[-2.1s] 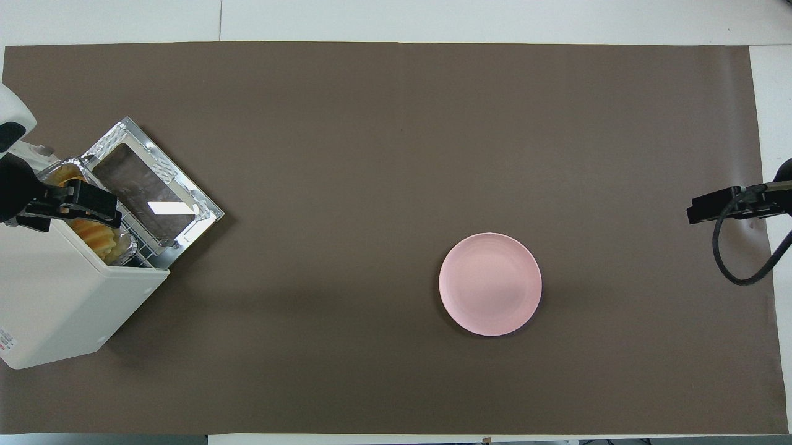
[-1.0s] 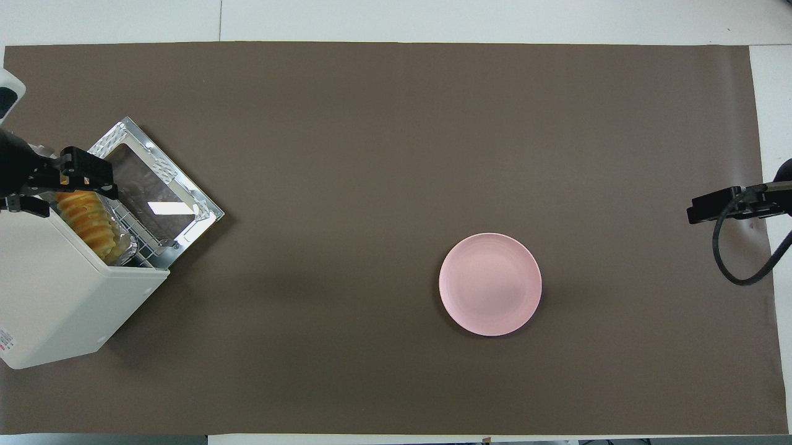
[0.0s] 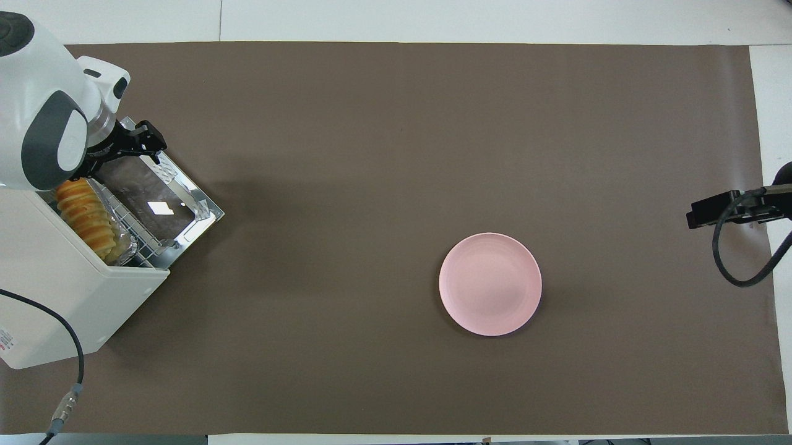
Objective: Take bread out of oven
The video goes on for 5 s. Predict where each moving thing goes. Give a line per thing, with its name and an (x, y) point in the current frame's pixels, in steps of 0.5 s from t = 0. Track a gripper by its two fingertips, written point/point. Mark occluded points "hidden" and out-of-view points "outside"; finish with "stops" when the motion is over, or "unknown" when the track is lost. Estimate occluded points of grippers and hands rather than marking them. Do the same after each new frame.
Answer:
foil tray: (83, 215) (83, 215) (83, 215) (88, 214) (110, 210) (180, 202) (291, 205) (361, 231) (370, 234) stops
golden bread loaf: (87, 218) (87, 218) (87, 218) (90, 215) (112, 203) (183, 187) (295, 193) (367, 223) (377, 226) stops
robot's left gripper: (151, 159)/(100, 178) (141, 173)/(88, 190) (147, 188)/(96, 206) (143, 194)/(106, 208) (127, 200)/(126, 200) (215, 169)/(214, 169) (328, 191)/(327, 191) (397, 227)/(396, 227) (394, 209)/(365, 211) (241, 173)/(185, 189) (160, 232)/(95, 240)
robot's right gripper: (758, 215)/(693, 220) (758, 215)/(693, 220) (759, 216)/(694, 221) (759, 216)/(694, 221) (759, 216)/(694, 221) (759, 217)/(694, 221) (761, 217)/(696, 221) (761, 217)/(696, 221) (757, 214)/(692, 219) (648, 200)/(586, 203) (522, 196)/(469, 197)

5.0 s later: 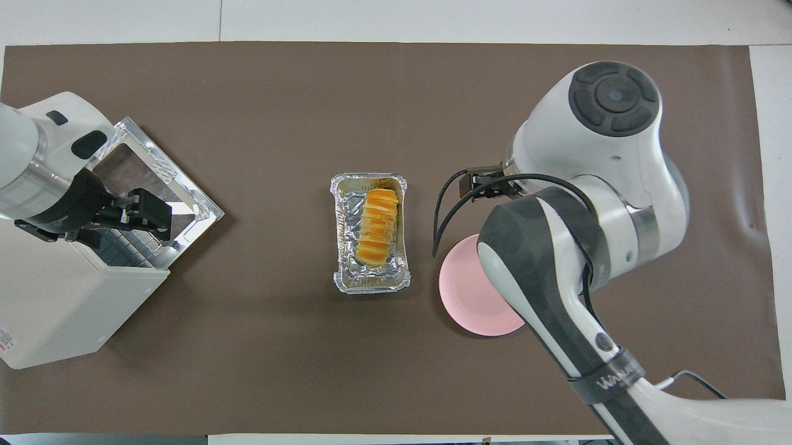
foil tray: (370, 234) (370, 234) (370, 234) (371, 233) (372, 232) (413, 202) (487, 152) (503, 144) stops
golden bread loaf: (377, 226) (377, 226) (377, 226) (379, 227) (380, 226) (420, 196) (491, 149) (506, 143) (505, 147) stops
robot's left gripper: (162, 231)/(97, 240) (130, 230)/(64, 237) stops
robot's right gripper: (529, 195)/(475, 196) (445, 194)/(399, 192) (430, 197)/(386, 195) (416, 200)/(394, 200) (405, 199)/(404, 199) (430, 164)/(429, 164) (528, 114)/(526, 113) (534, 119)/(532, 119) (543, 121)/(521, 120) (547, 124)/(503, 122) (528, 133)/(484, 132)

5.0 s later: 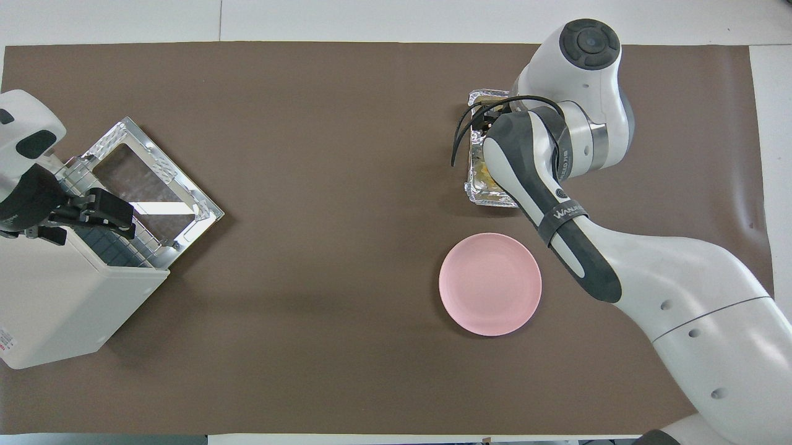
golden bread loaf: (504, 150) (503, 149) (500, 146) (500, 144) (505, 138) (514, 164) (511, 243) (501, 270) (491, 287) stops
robot's right gripper: (528, 132)/(484, 131) (520, 141)/(483, 141) (502, 140)/(494, 140) (503, 139)/(499, 139) (508, 130)/(503, 129) (522, 161)/(517, 161) (516, 237)/(511, 237) (504, 272)/(499, 272) (496, 281)/(491, 281) (510, 274)/(477, 272) (590, 207)/(538, 198)

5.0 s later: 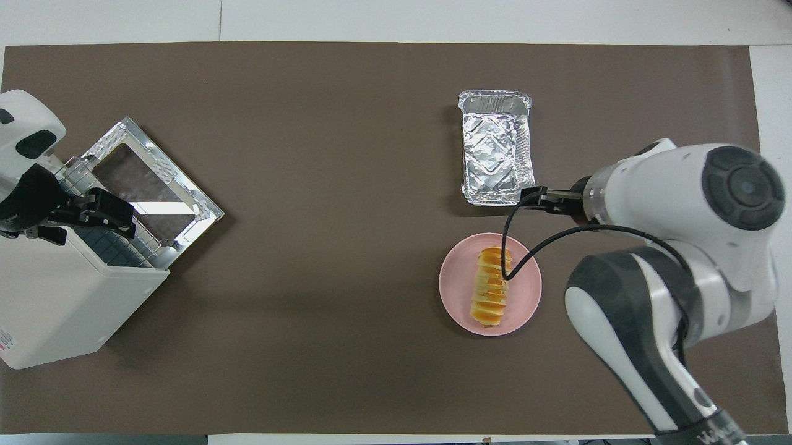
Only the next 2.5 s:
robot's right gripper: (579, 213)/(527, 204) (696, 196)/(635, 200) (788, 208)/(714, 216) outside/(726, 207) (781, 196)/(711, 205) (780, 197)/(710, 205)

